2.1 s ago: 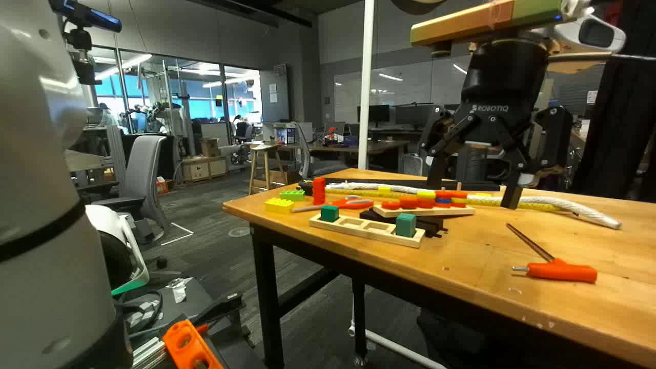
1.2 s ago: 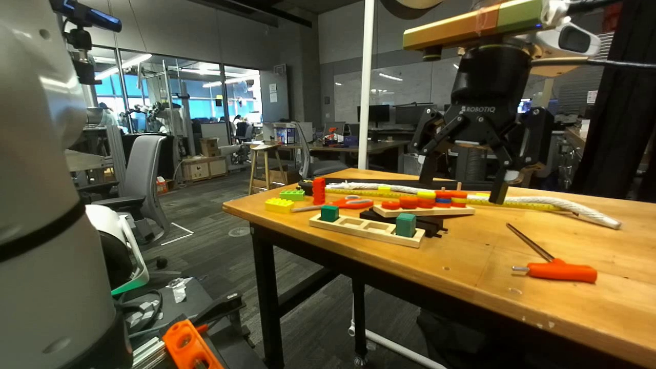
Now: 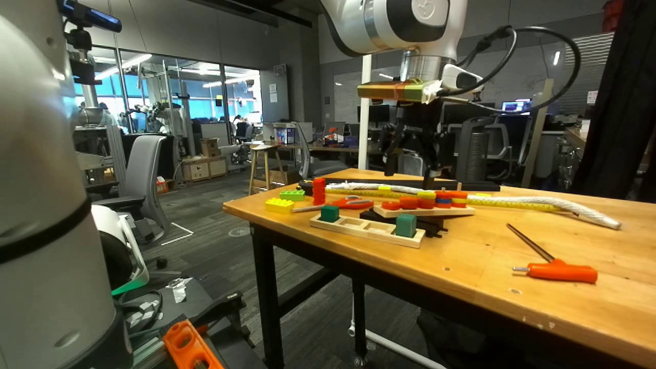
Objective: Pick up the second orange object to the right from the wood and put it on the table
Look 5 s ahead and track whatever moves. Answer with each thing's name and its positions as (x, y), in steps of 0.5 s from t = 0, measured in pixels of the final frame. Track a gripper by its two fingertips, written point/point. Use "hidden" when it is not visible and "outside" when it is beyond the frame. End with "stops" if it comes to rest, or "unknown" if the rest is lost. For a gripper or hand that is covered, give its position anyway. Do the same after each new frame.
orange ring block: (408, 203) (408, 203) (408, 203) (408, 203) (408, 203) (408, 203) (408, 203) (410, 202) (412, 202) (414, 201) (419, 194)
gripper: (425, 189)/(390, 177) (422, 193)/(393, 181) (426, 195)/(402, 182) (427, 202)/(406, 189) (421, 201)/(401, 190) (420, 202)/(400, 191) (421, 205)/(401, 194) (417, 208)/(407, 203) (417, 207)/(408, 203) (418, 205)/(409, 201) (426, 199)/(416, 195)

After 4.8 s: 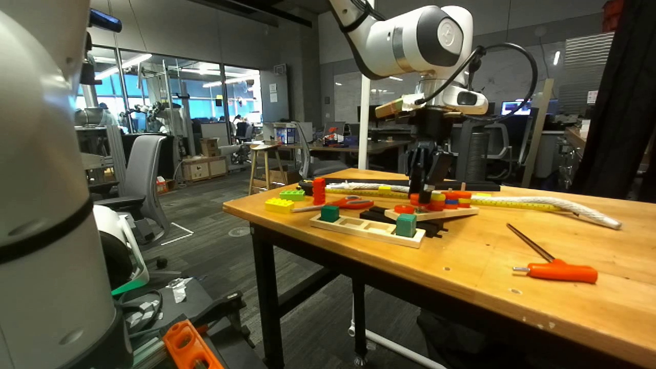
orange ring block: (418, 199) (419, 187) (402, 185) (395, 191) (397, 197) (401, 203) stops
gripper: (423, 203)/(414, 199) (426, 190)/(417, 187) (406, 187)/(396, 184) (400, 193)/(388, 189) (404, 202)/(391, 198) (408, 206)/(394, 202) (408, 211)/(395, 207) (414, 210)/(392, 203) (419, 197)/(390, 189) (407, 176)/(385, 172) (390, 186)/(367, 182)

